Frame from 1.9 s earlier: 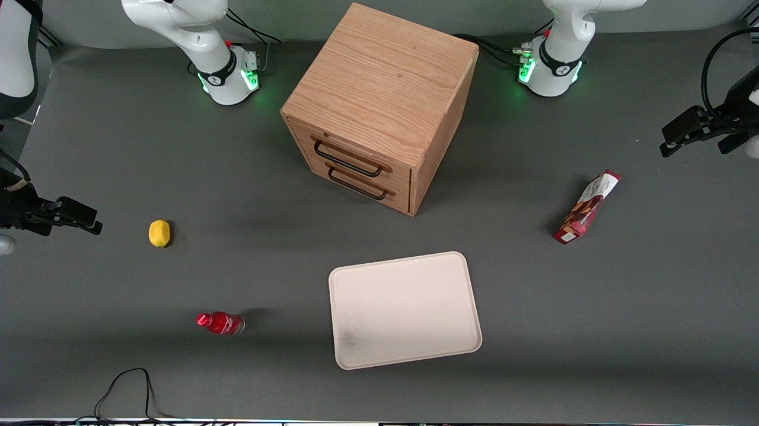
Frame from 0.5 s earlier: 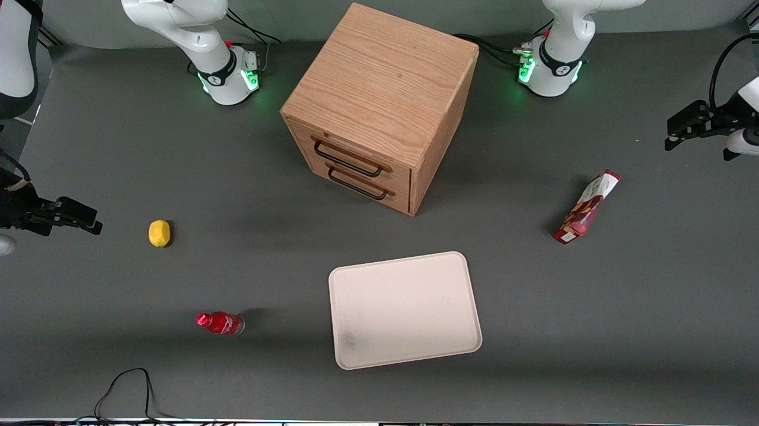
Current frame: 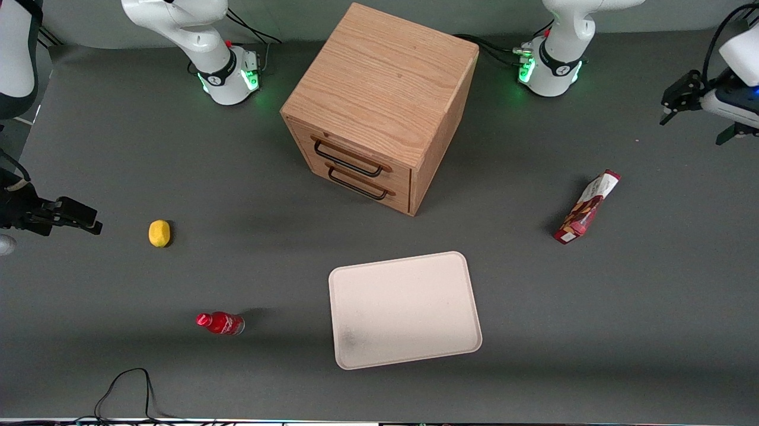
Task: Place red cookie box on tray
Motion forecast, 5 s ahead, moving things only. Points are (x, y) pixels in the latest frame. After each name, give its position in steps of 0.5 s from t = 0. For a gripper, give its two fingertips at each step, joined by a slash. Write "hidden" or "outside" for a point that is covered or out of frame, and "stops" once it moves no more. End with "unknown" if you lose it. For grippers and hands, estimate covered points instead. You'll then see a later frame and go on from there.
red cookie box: (587, 207) (587, 207) (587, 207) (587, 207) (587, 207) (587, 207) (591, 206) (599, 205) (619, 195) (661, 170) (684, 158)
gripper: (662, 122)/(714, 140) (649, 115)/(697, 137) (624, 147)/(665, 168) (594, 179)/(629, 197) (577, 195)/(608, 213) (573, 201)/(603, 218) (575, 204)/(597, 216) (590, 209)/(593, 211) (612, 198)/(615, 199) (657, 175)/(660, 176) (684, 161)/(687, 162)

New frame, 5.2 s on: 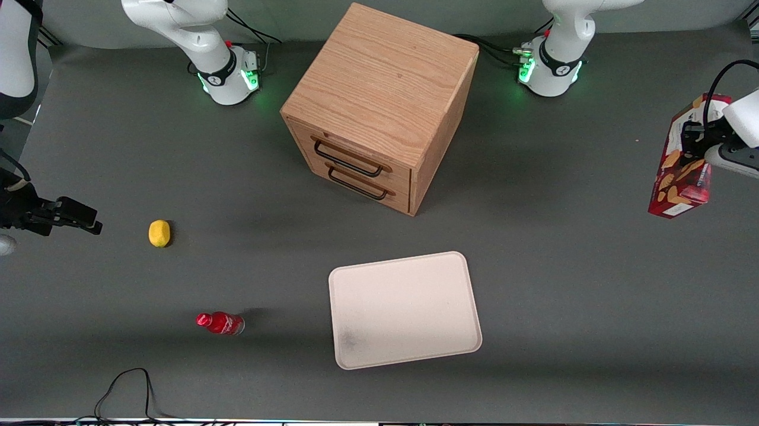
red cookie box: (687, 156) (646, 182) (582, 219) (522, 242) (485, 256) (474, 272) (465, 287) (461, 292) stops
gripper: (683, 161)/(686, 162) (641, 188)/(644, 189) (579, 224)/(583, 224) (516, 247)/(519, 247) (483, 258)/(486, 258) (472, 278)/(475, 277) (463, 291)/(465, 290) (458, 296)/(461, 296) (454, 298)/(466, 296) (446, 300)/(479, 294) (469, 272)/(509, 264)

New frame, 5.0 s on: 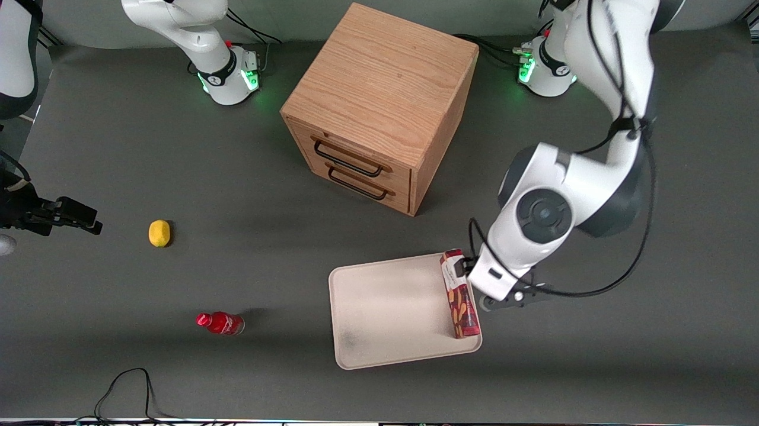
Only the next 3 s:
gripper: (468, 273)/(508, 265) (534, 221)/(582, 213) (630, 197)/(686, 195) (671, 187)/(727, 188) (663, 164)/(718, 165) (654, 159)/(708, 157) (657, 150)/(710, 148)

